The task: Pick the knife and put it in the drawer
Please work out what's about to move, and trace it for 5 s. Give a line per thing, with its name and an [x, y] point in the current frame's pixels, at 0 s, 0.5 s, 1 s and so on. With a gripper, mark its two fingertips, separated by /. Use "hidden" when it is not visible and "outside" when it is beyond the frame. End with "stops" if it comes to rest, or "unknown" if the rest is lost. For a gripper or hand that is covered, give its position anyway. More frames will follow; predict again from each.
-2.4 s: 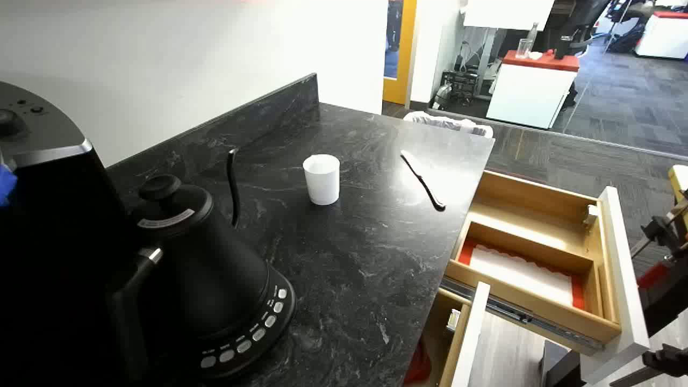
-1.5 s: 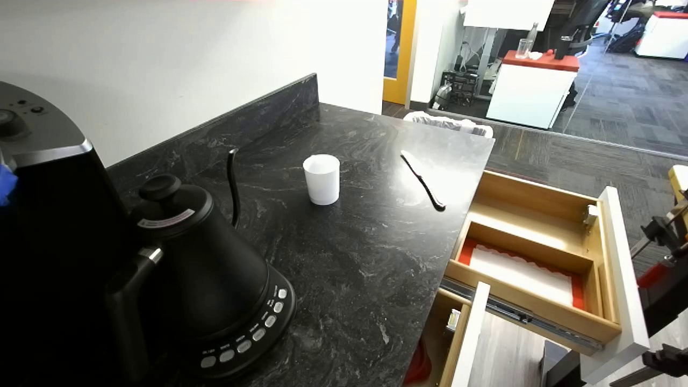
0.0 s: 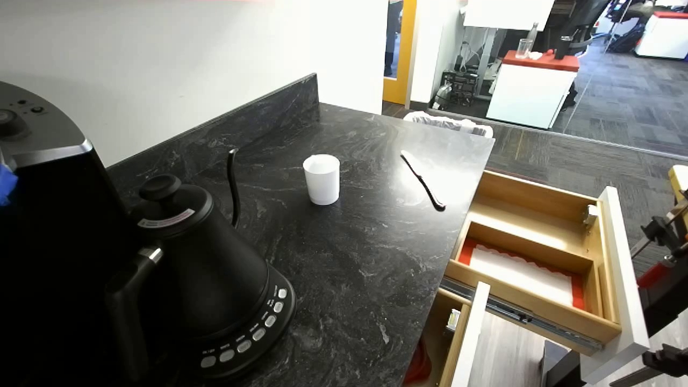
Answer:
gripper: outside outside outside outside outside [525, 43]/[501, 64] [515, 89]/[482, 108] [532, 121]/[498, 138] [529, 122]/[492, 135] [526, 124]/[490, 137] [519, 117]/[483, 130]

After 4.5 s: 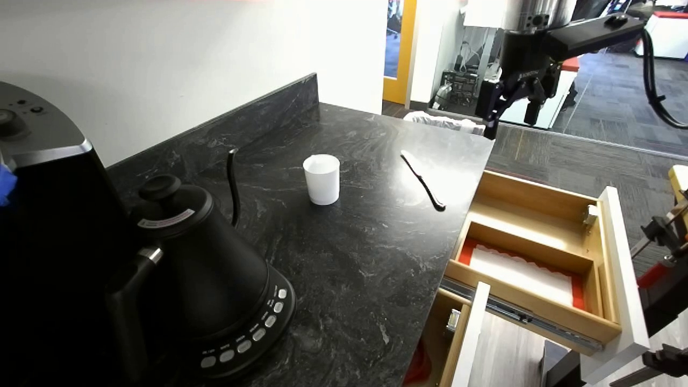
gripper: [526, 124]/[490, 137] [520, 117]/[484, 131] [505, 122]/[467, 129] [493, 124]/[455, 128] [492, 126]/[455, 129] [493, 126]/[455, 130] [493, 127]/[455, 131] [500, 88]/[458, 91] [511, 104]/[468, 107] [477, 137]/[438, 140] [471, 139]/[434, 142]

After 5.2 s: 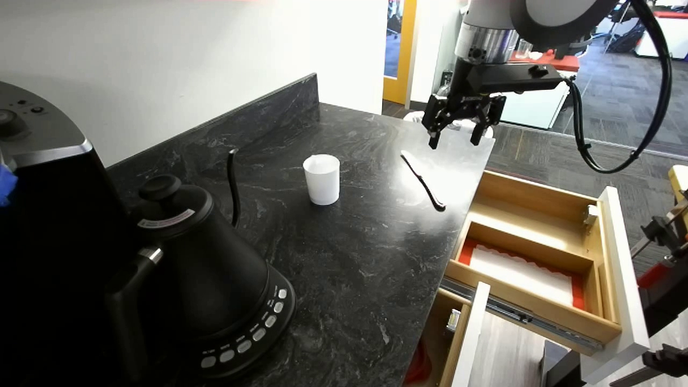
gripper: [472, 143]/[434, 146] [472, 149]/[435, 153] [462, 154]/[427, 160] [438, 158]/[404, 163] [426, 163]/[394, 169] [424, 167]/[391, 173] [427, 169]/[394, 175] [445, 168]/[409, 174] [461, 173]/[424, 178] stops

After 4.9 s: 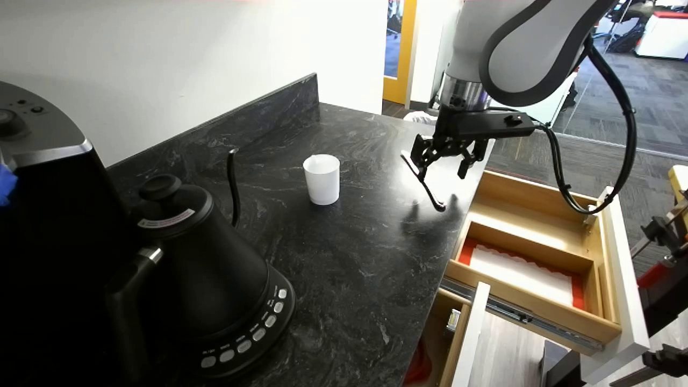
silver table knife: [423, 181] [423, 181] [423, 181] [423, 181] [426, 181] [437, 182] [443, 182] [442, 179] [442, 178] [437, 175] [435, 174]
gripper: [459, 177]/[422, 180] [462, 184]/[426, 188] [451, 184]/[420, 188] [437, 184]/[422, 186] [431, 185]/[426, 185] [443, 188]/[438, 188] [453, 190]/[448, 191] [450, 186]/[445, 186] [448, 183]/[443, 184] [443, 180]/[438, 180] [442, 184]/[437, 184]

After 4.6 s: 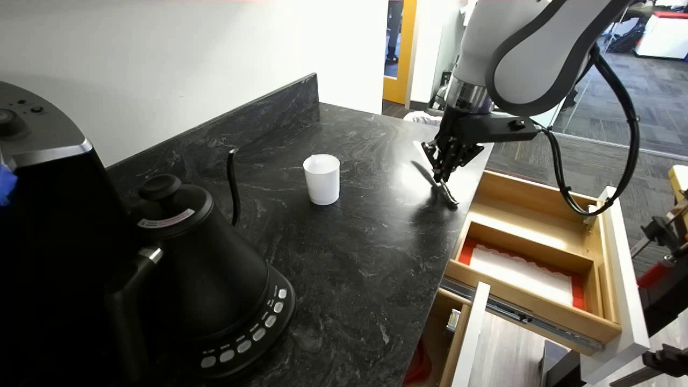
silver table knife: [436, 174] [435, 175] [434, 175] [432, 175] [432, 176] [432, 176] [429, 168] [445, 133] [520, 155] [544, 168] [554, 180]
gripper: [443, 180]/[438, 180] [441, 184]/[436, 184] [439, 181]/[434, 182] [439, 181]/[435, 182] [439, 183]/[434, 183] [439, 183]/[434, 183] [433, 176]/[428, 177] [448, 135]/[443, 136] [551, 171]/[546, 173] [555, 172]/[552, 175] [567, 184]/[566, 187]

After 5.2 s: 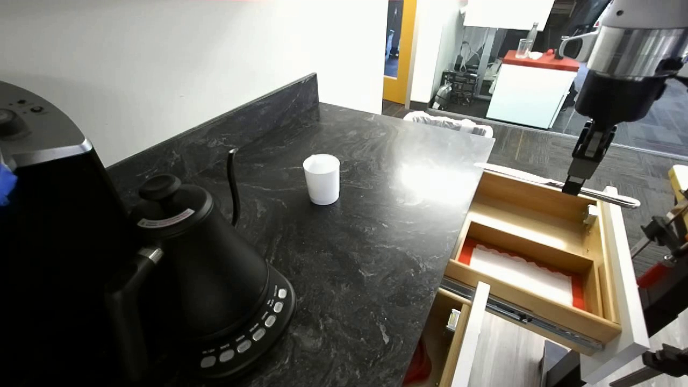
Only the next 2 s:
silver table knife: [558, 185] [562, 193] [565, 198] [527, 268] [527, 275]
gripper: [570, 188]/[568, 192] [575, 195]/[574, 199] [577, 201]/[576, 205] [578, 199]/[576, 209] [580, 187]/[576, 211]

